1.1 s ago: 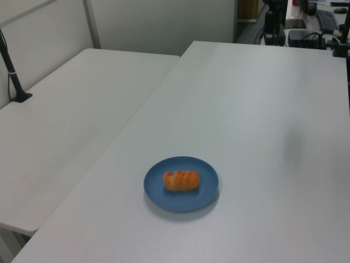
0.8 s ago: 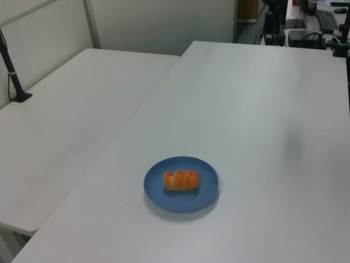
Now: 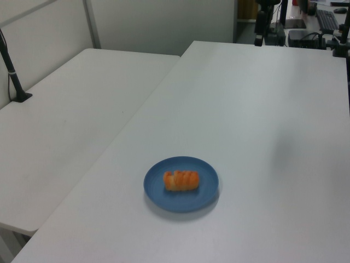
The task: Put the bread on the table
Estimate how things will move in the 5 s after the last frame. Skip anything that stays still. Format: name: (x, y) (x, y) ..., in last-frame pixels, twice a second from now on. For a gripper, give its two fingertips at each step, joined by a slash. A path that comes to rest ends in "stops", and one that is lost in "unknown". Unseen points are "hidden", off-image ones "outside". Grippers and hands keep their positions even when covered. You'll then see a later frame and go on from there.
golden bread roll: (182, 181) (182, 181) (182, 181) (182, 181) (182, 181) (181, 180) (178, 175) (184, 143) (191, 111) (194, 110) (196, 116)
gripper: (264, 36)/(258, 45) (235, 60)/(230, 71) (205, 105)/(200, 118) (190, 142)/(188, 159) (188, 164)/(187, 184) (187, 170)/(185, 183) (183, 174)/(183, 177) (189, 135)/(189, 138) (199, 106)/(197, 109) (200, 109)/(198, 112) (203, 109)/(197, 116)

